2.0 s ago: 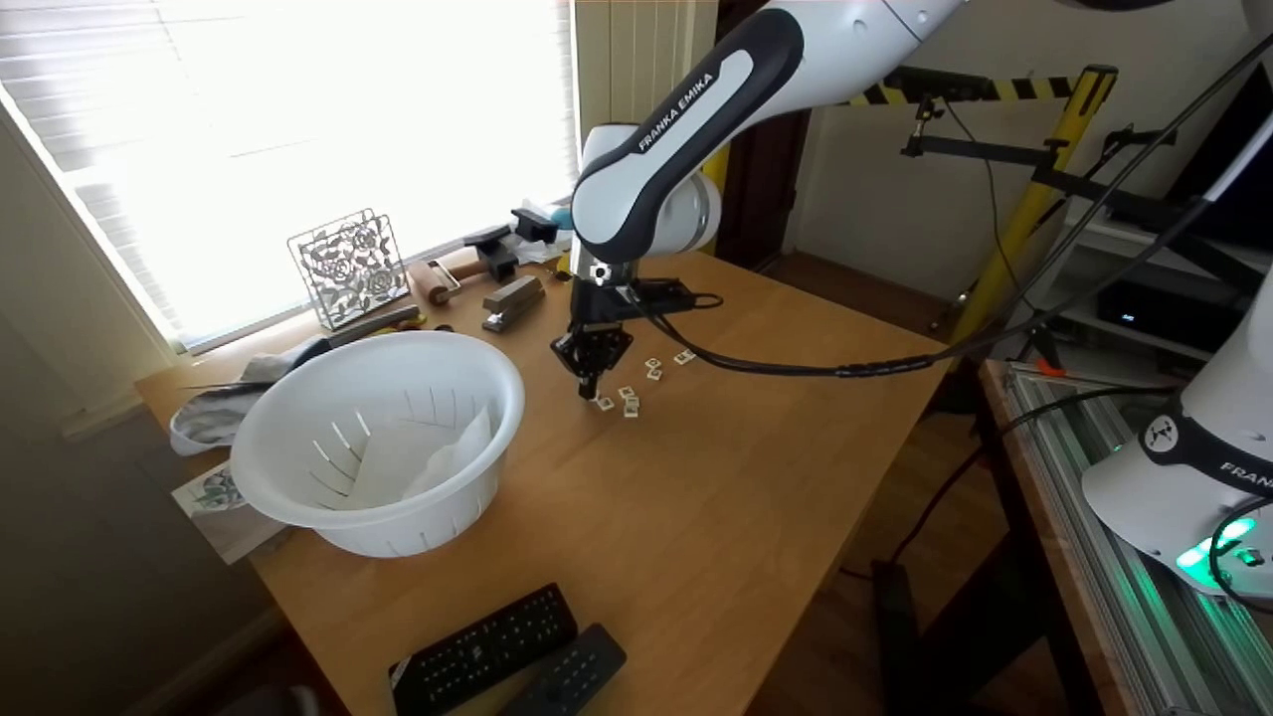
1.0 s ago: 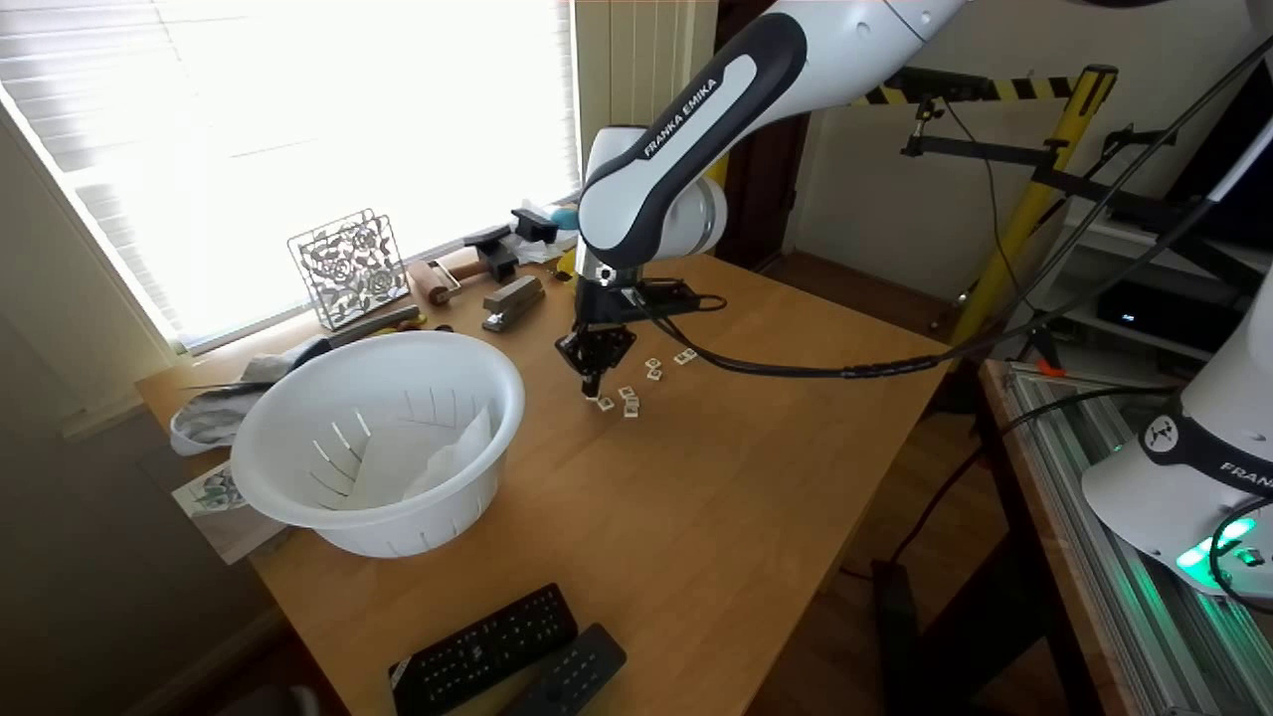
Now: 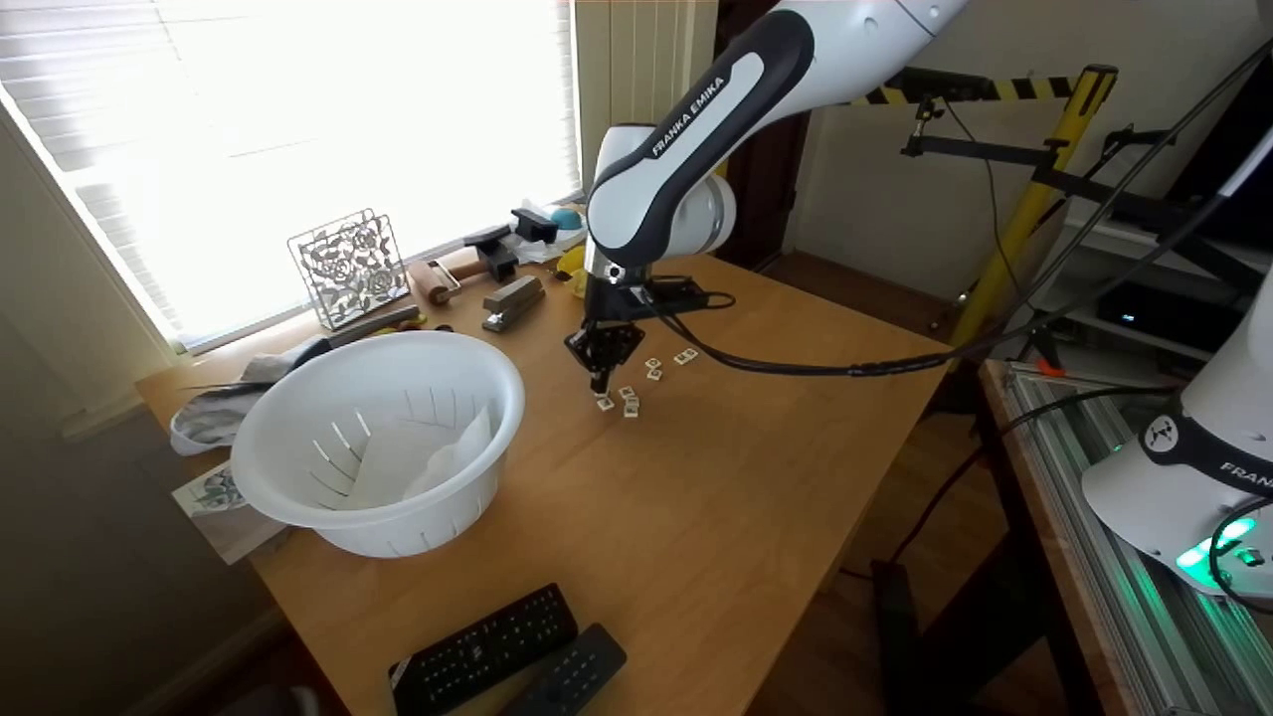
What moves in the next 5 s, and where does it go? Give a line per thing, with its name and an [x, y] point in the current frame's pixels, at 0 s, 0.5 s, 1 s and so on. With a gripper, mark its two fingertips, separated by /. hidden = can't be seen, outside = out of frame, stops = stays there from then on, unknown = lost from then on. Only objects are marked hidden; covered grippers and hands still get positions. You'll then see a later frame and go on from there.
small white letter tile: [601, 394] [607, 391] [612, 389] [615, 389] [617, 388] [619, 388] [620, 387] [623, 386] stops
gripper: [600, 390]/[600, 390] [607, 386]/[607, 386] [612, 385]/[612, 385] [615, 385]/[615, 385] [617, 385]/[617, 385] [618, 384]/[617, 384] [619, 383]/[619, 383] [620, 383]/[620, 383] [627, 385]/[627, 385] stops

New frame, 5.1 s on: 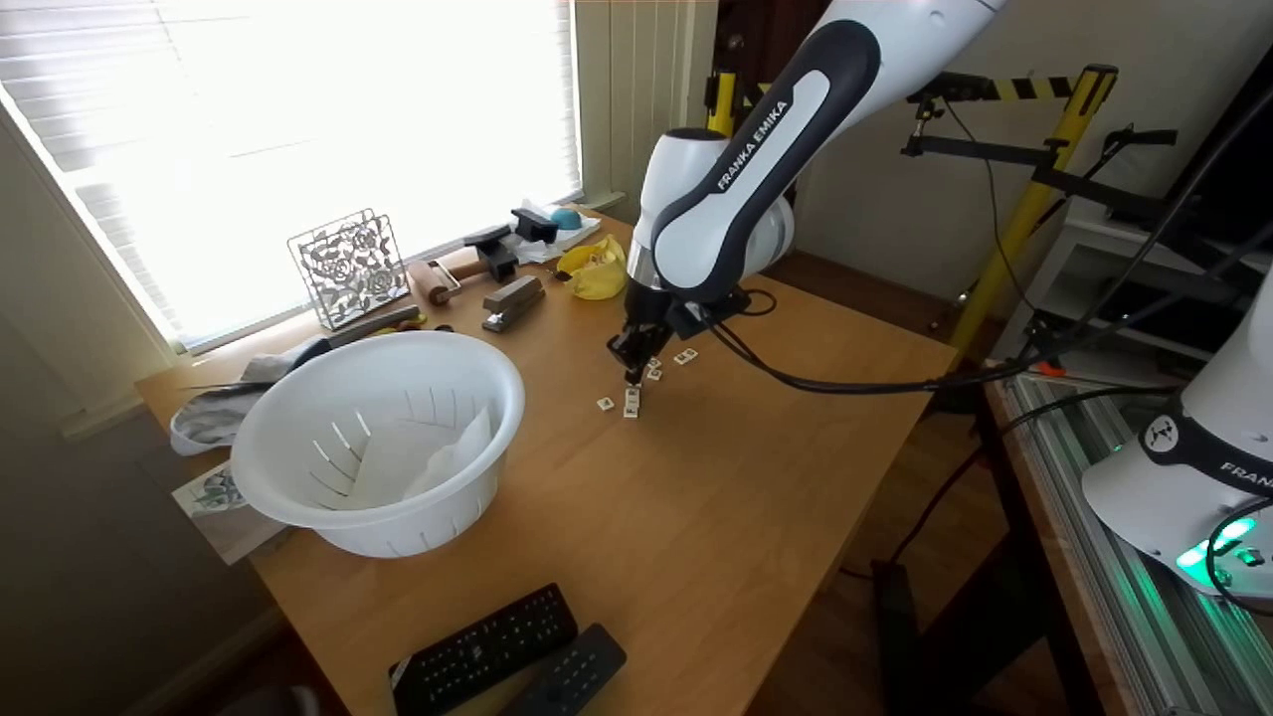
gripper: [633, 381]/[633, 381] [633, 381]/[632, 381] [631, 383]/[631, 384] [631, 383]/[631, 384] [630, 384]/[630, 384] [643, 351]/[643, 351] [705, 298]/[704, 298] [713, 277]/[712, 277] [719, 266]/[718, 267] [744, 269]/[735, 277] [713, 248]/[695, 265]

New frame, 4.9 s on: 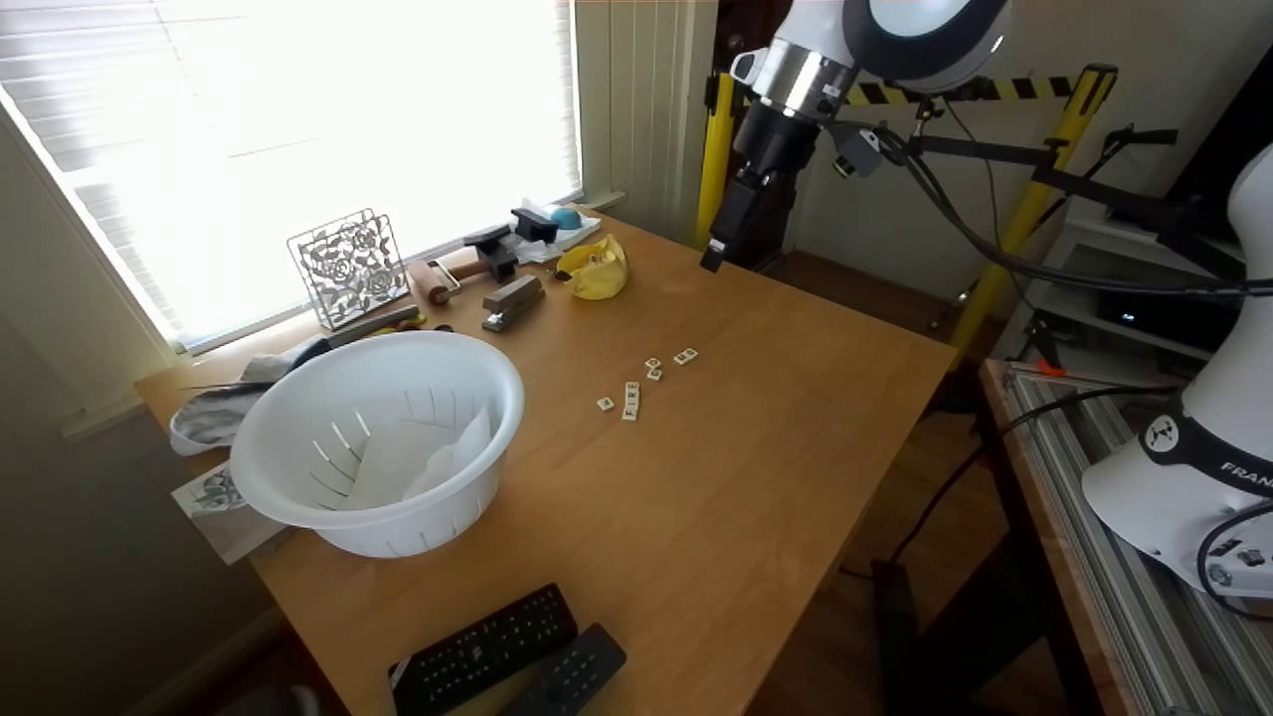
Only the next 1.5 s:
gripper: [724, 251]/[708, 266] [686, 259]/[666, 279] [662, 279]/[642, 300] [663, 295]/[651, 323]

